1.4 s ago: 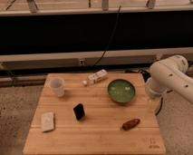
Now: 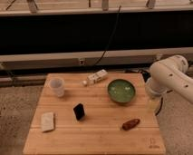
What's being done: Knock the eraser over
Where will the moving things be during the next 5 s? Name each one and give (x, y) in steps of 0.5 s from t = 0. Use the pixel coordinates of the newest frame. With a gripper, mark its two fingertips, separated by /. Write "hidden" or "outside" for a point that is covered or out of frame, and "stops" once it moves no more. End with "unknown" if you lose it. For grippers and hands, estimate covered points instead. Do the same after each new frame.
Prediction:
robot's right gripper: (149, 112)/(143, 90) (144, 114)/(137, 92) (138, 117)/(131, 95) (129, 121)/(121, 99) (125, 120)/(118, 101) (119, 115)/(116, 109) (116, 114)/(115, 113) (112, 114)/(112, 113) (108, 114)/(107, 113) (102, 114)/(102, 113) (94, 113)/(93, 112)

